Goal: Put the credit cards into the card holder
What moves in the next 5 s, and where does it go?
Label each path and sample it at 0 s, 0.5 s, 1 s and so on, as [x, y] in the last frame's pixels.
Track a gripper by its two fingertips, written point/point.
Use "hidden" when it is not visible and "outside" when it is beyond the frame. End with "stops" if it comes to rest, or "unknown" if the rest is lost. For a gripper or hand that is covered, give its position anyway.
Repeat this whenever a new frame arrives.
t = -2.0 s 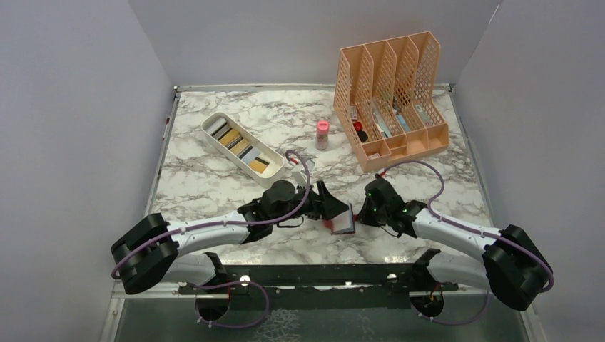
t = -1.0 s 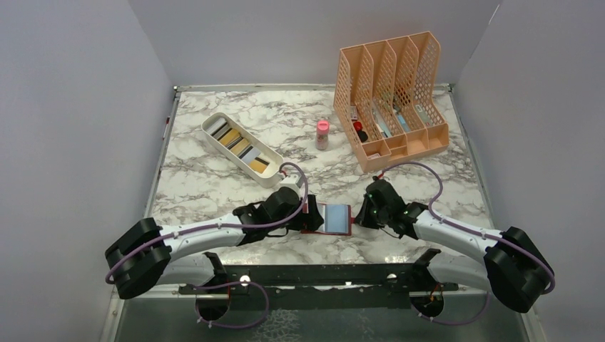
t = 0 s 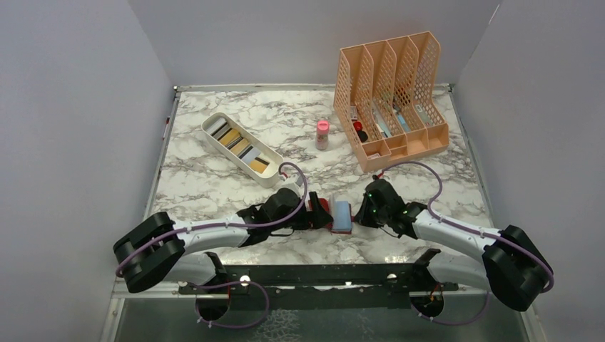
red card holder: [333, 216] [337, 217] [337, 217] [337, 216] [337, 215] [337, 215] [339, 215] [340, 215] [343, 220] [347, 224] [348, 225]
robot's left gripper: [315, 220]/[332, 219] [327, 211]/[344, 213] [335, 209]/[349, 212] [333, 206]/[341, 208] [336, 204]/[345, 207] [338, 198]/[339, 198] [337, 200]/[340, 201] [334, 203]/[338, 205] [340, 214]/[343, 215] [343, 219]/[347, 221] [340, 224]/[343, 225]
robot's right gripper: [354, 220]/[355, 220] [353, 220]/[354, 220] [353, 220]/[354, 220] [354, 221]/[354, 221] [354, 220]/[355, 220] [353, 214]/[353, 214] [351, 209]/[354, 209] [358, 202]/[360, 203] [367, 205]/[368, 205] [365, 214]/[367, 214] [362, 219]/[363, 219]

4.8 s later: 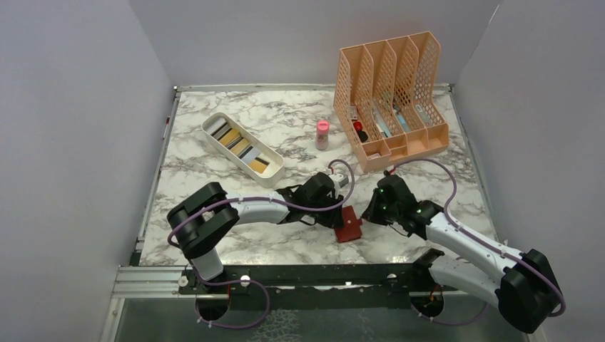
robot's left gripper: [340, 224]/[343, 225] [342, 223]/[345, 225] [342, 223]/[345, 225] [338, 218]/[343, 219] [341, 213]/[343, 213] stops
robot's right gripper: [363, 216]/[364, 216] [359, 219]/[360, 220] [354, 220]/[354, 220] [355, 221]/[356, 221] [355, 220]/[357, 220] [352, 219]/[354, 219] [353, 213]/[356, 214] [352, 216]/[355, 217] stops

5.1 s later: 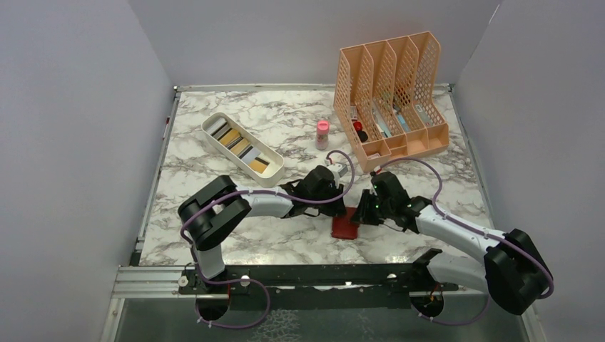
robot's left gripper: [344, 211]/[346, 212] [326, 215]/[336, 218] [328, 216]/[339, 220] [331, 217]/[337, 219] stops

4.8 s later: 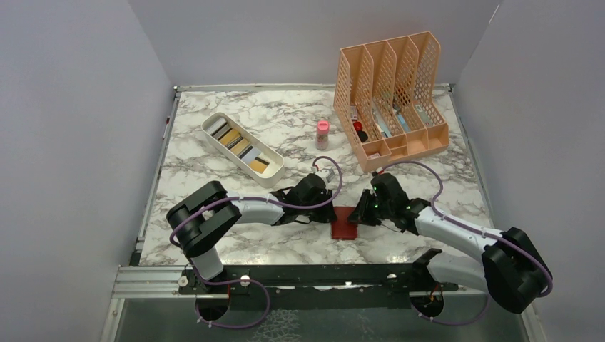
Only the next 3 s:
robot's left gripper: [333, 217]/[336, 218] [333, 217]/[336, 218] [334, 218]/[336, 218] [328, 216]/[333, 217] [310, 167]/[334, 177] [286, 160]/[311, 172] [280, 162]/[305, 172]
robot's right gripper: [348, 219]/[349, 220] [349, 219]/[350, 219] [349, 220]/[350, 220] [349, 217]/[351, 217] [353, 180]/[373, 184] [366, 178]/[389, 181] [367, 179]/[390, 182]

